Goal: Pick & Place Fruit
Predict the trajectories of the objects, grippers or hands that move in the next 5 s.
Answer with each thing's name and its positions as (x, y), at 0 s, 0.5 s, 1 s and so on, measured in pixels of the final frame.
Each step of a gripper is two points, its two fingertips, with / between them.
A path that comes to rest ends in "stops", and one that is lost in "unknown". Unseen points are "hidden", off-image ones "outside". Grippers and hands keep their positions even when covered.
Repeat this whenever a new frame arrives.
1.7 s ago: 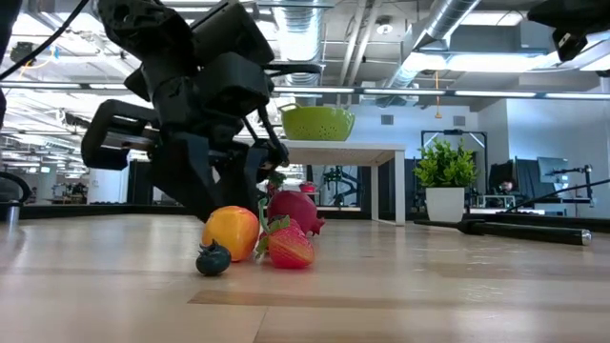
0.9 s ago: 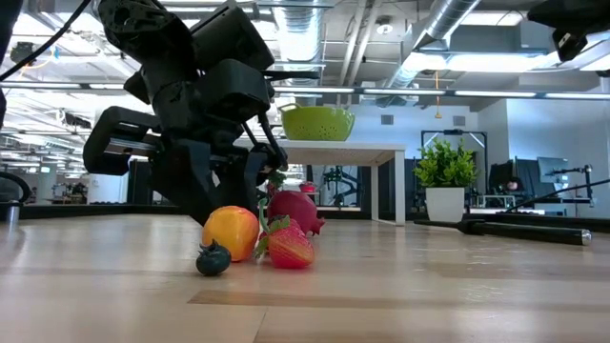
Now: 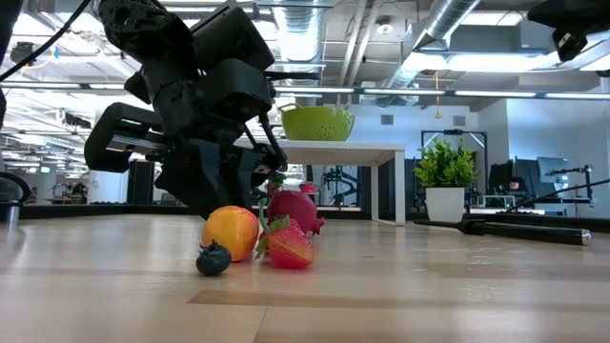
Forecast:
robot's left gripper: (244, 234)/(235, 235) (275, 157)/(269, 156) (323, 29)/(325, 27) (313, 83)/(315, 83) (310, 96)/(312, 96) (307, 101)/(309, 101) (311, 89)/(316, 88) (322, 21)/(318, 11) (314, 69)/(292, 50) (314, 158)/(300, 148) (308, 199)/(295, 193)

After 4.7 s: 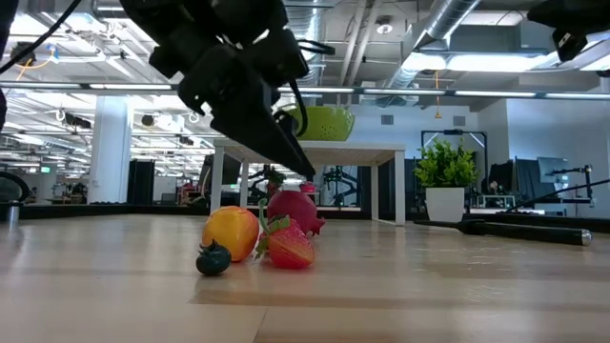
dark red pomegranate: (294, 213) (294, 213) (294, 213) (294, 213) (294, 213) (294, 213) (298, 210) (310, 195) (341, 101) (322, 28) (309, 48)
robot's left gripper: (311, 175)/(298, 166) (309, 203)/(294, 201) (305, 231)/(289, 236) (306, 231)/(292, 233) (309, 229)/(293, 232) (312, 226)/(300, 228) (313, 225)/(302, 226) (315, 222)/(305, 224) (358, 114)/(356, 103) (330, 12)/(338, 0) (317, 55)/(327, 50)

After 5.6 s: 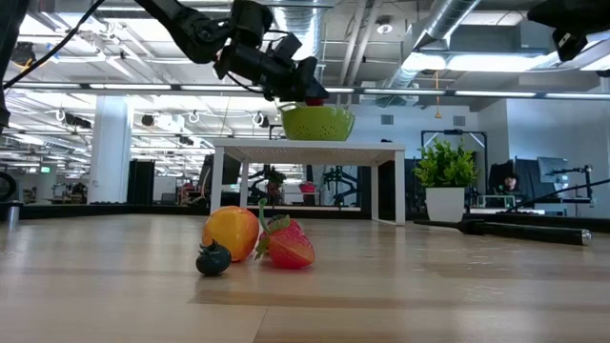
robot's left gripper: (317, 99)/(327, 97) (316, 105)/(326, 103) (313, 96)/(326, 93) (318, 54)/(326, 44) (322, 25)/(317, 7) (287, 50)/(264, 29) (284, 153)/(258, 148) (292, 218)/(266, 222) (295, 228)/(271, 231) (291, 226)/(277, 227) (298, 224)/(280, 226)

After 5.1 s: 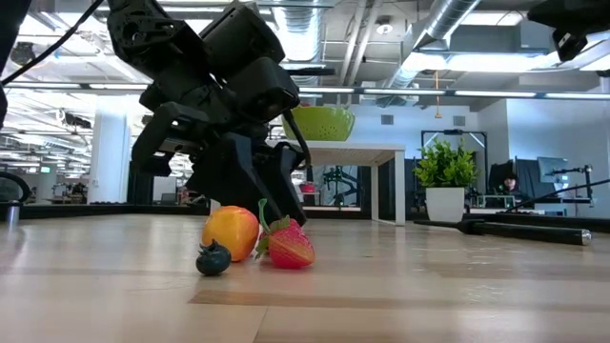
robot's left gripper: (300, 224)/(281, 226) (300, 238)/(283, 238) (300, 228)/(287, 228) (339, 25)/(342, 20) (309, 54)/(314, 52) (313, 87)/(319, 85) (310, 96)/(317, 94) (320, 39)/(323, 32) (284, 7)/outside (236, 162)/(200, 155) (242, 222)/(207, 221)

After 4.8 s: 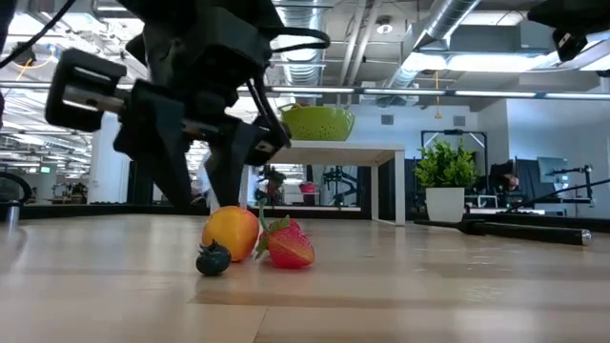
robot's left gripper: (229, 213)/(191, 210) (240, 240)/(204, 238) (236, 248)/(202, 245) (233, 247)/(216, 245) (231, 246)/(217, 244) (335, 88)/(331, 86) outside (311, 77)/(313, 75) (315, 93)/(318, 91) stops

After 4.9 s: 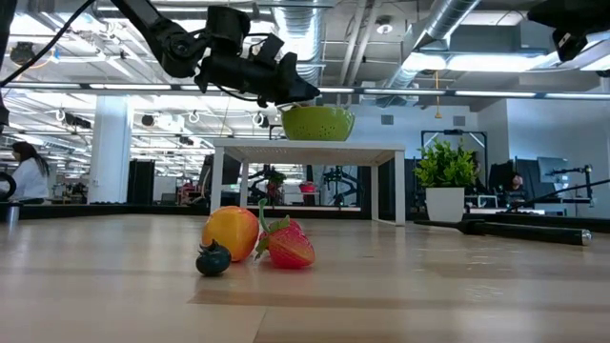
robot's left gripper: (314, 97)/(319, 94) (323, 42)/(325, 35) outside (306, 47)/(279, 17) (249, 145)/(195, 128) (255, 184)/(196, 179) (251, 185)/(195, 177) (280, 184)/(236, 180) (272, 149)/(217, 125) (272, 180)/(198, 184) (264, 242)/(191, 262)

